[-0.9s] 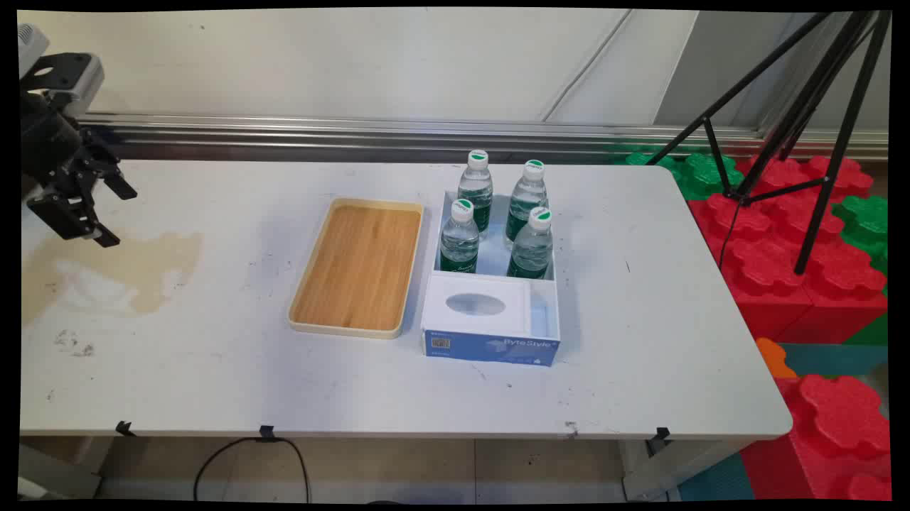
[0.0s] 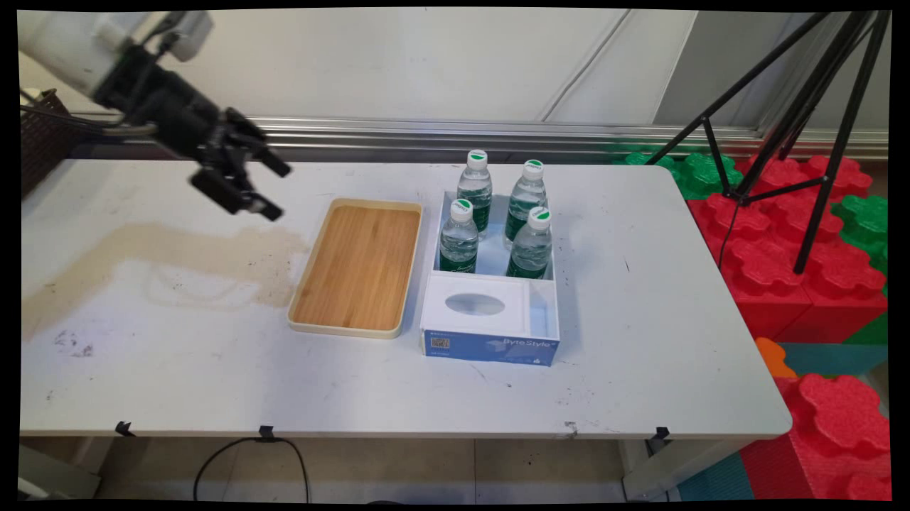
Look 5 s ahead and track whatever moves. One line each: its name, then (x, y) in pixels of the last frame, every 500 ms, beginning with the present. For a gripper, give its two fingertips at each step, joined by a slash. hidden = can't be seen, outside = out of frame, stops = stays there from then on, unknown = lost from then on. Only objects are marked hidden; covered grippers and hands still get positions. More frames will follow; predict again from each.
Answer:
water bottle with green label: (459, 246) (459, 246) (459, 246) (460, 245) (464, 244) (439, 209) (415, 174) (390, 140) (357, 110) (359, 125) (371, 156)
robot gripper: (277, 216)/(287, 172) (346, 235)/(350, 192) (415, 254)/(414, 212) (451, 260)/(447, 222) (479, 263)/(471, 224) (451, 225)/(444, 187) (423, 188)/(416, 149) (394, 151)/(389, 112) (361, 124)/(357, 83) (363, 135)/(357, 98) (376, 165)/(370, 130)

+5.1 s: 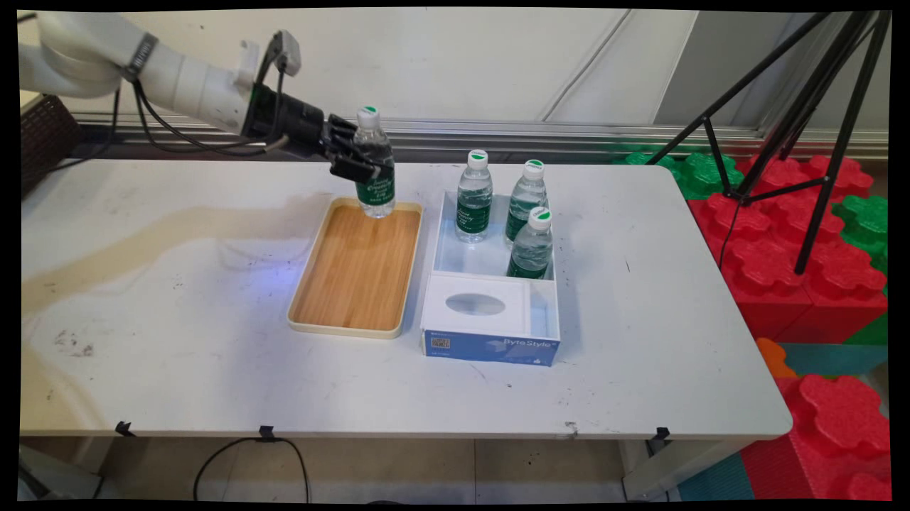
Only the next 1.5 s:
water bottle with green label: (374, 165) (383, 181) (391, 193) (392, 196)
robot gripper: (380, 173)/(374, 139) (388, 189)/(382, 155) (397, 202)/(391, 169) (397, 212)/(391, 169)

